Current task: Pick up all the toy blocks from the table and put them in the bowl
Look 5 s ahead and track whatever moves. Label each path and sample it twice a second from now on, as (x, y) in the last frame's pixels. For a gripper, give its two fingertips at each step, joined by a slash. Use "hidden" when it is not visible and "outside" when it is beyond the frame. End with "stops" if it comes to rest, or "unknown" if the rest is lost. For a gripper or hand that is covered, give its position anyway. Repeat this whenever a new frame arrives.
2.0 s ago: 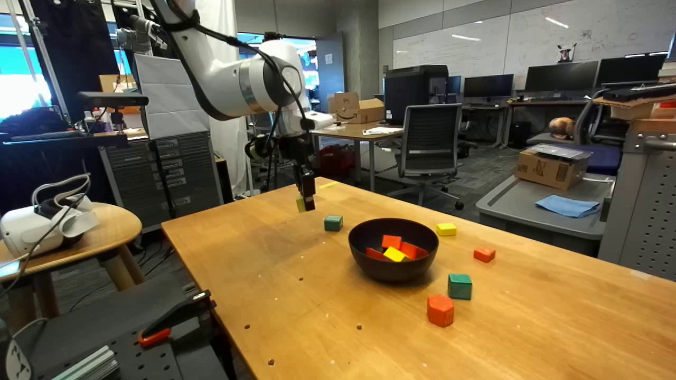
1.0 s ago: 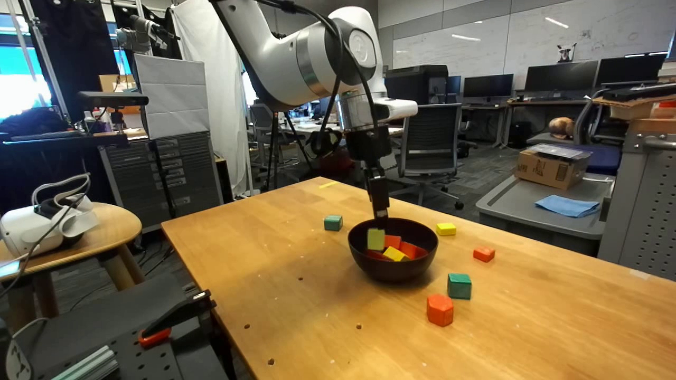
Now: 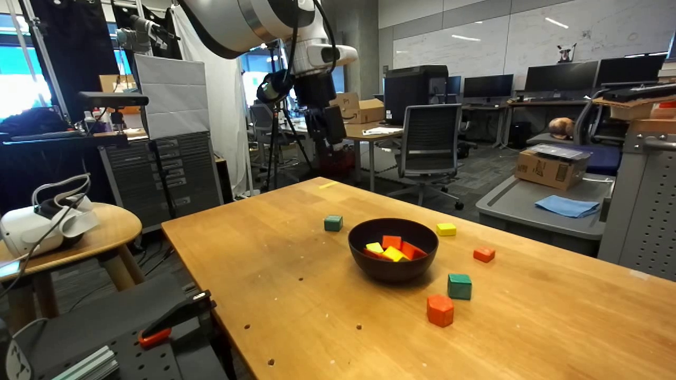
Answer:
green block: (334, 223) (334, 223) (334, 223) (334, 223) (334, 223) (334, 223) (333, 224) (356, 213) (382, 201) (394, 227) (393, 245)
gripper: (340, 161)/(325, 158) (334, 169)/(317, 164) (320, 186)/(313, 177) (318, 208)/(320, 198) (317, 226)/(325, 214) (334, 226)/(346, 212) (340, 230)/(346, 223) (355, 214)/(357, 208) (399, 200)/(395, 197) (411, 211)/(400, 206) (406, 210)/(390, 204)

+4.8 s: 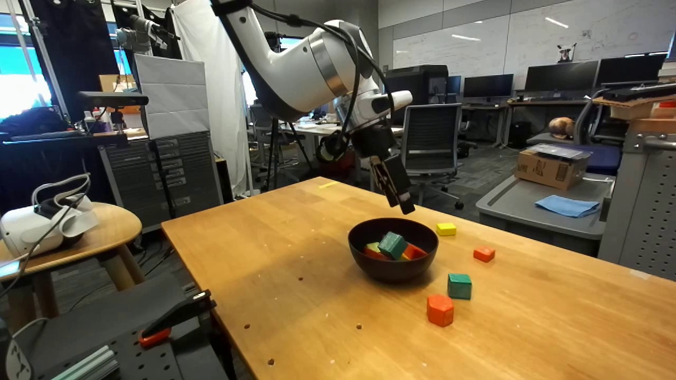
gripper: (410, 212)/(396, 206) (400, 207)/(377, 199) (398, 214)/(373, 202) (419, 192)/(390, 184) (459, 159)/(423, 159) (467, 175)/(428, 175) (471, 180)/(431, 180) (462, 198)/(425, 195) (470, 211)/(435, 205) (475, 233)/(441, 226) (461, 236)/(444, 231)

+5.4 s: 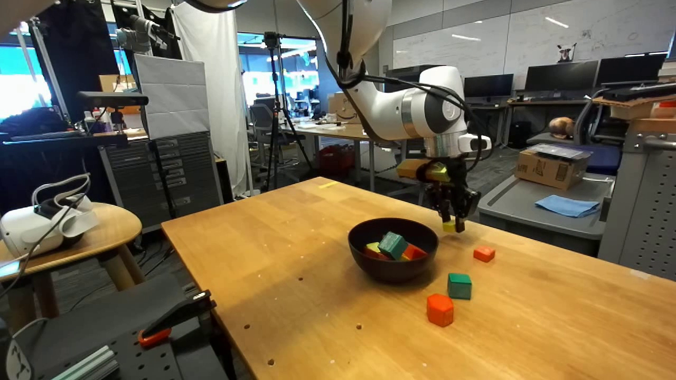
yellow block: (452, 225) (428, 226) (404, 226) (385, 231) stops
gripper: (461, 232)/(449, 228) (465, 193)/(451, 191) (418, 213)/(405, 208) (399, 231)/(376, 220) (422, 219)/(388, 206) (492, 187)/(448, 180) (496, 214)/(453, 207) (496, 233)/(455, 223) (498, 244)/(459, 231) (505, 252)/(466, 237) (496, 267)/(471, 256)

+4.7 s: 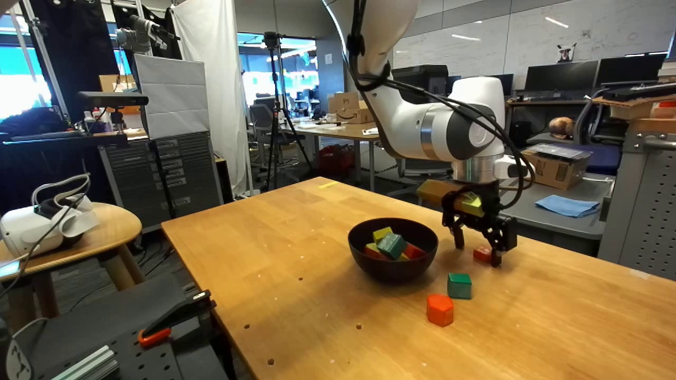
small orange rectangular block: (484, 254) (484, 253) (476, 232) (444, 197) (412, 238) stops
gripper: (497, 265)/(461, 249) (493, 263)/(477, 256) (489, 239)/(475, 234) (452, 198)/(438, 196) (412, 219)/(385, 213) (410, 214)/(374, 205) (430, 248)/(396, 225) (418, 273)/(393, 240) (447, 247)/(425, 220) (468, 260)/(451, 233) (479, 288)/(461, 259)

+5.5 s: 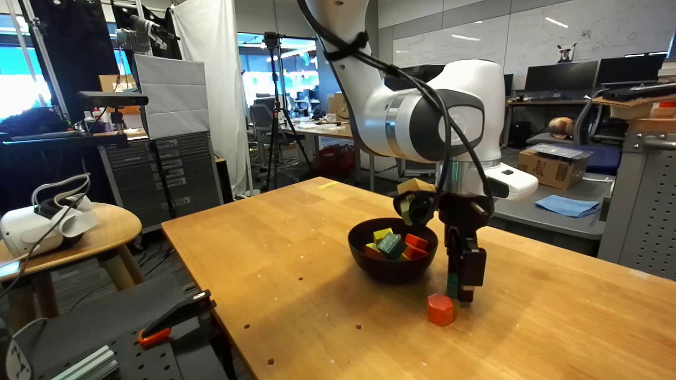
green cube block: (459, 286) (461, 276) (464, 210) (437, 206) hidden hidden hidden hidden hidden hidden hidden
gripper: (465, 301)/(454, 277) (464, 290)/(460, 280) (472, 220)/(464, 214) (444, 205)/(435, 201) (434, 228)/(412, 217) (450, 229)/(418, 215) (451, 251)/(419, 230) (446, 302)/(422, 268) (445, 313)/(424, 277) (456, 293)/(436, 260) (459, 311)/(441, 277)

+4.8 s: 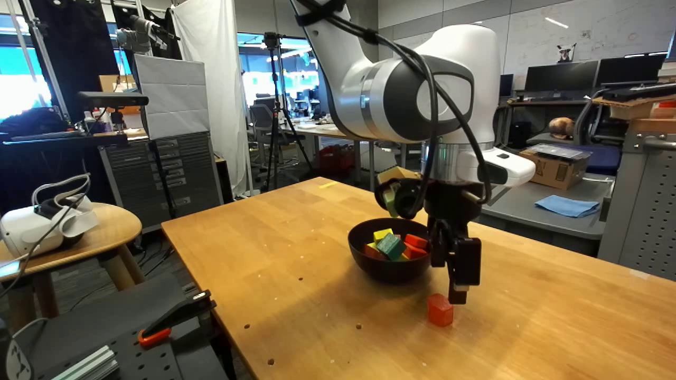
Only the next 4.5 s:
orange hexagonal block: (440, 309) (440, 309) (442, 304) (451, 249) (445, 187) (418, 194) (418, 245) (418, 252) stops
gripper: (457, 302)/(438, 269) (458, 320)/(444, 289) (451, 325)/(445, 308) (478, 270)/(468, 256) (458, 168)/(444, 164) (434, 197)/(422, 194) (436, 221)/(415, 215) (431, 184)/(396, 186) (414, 141)/(372, 153) (410, 143)/(368, 155)

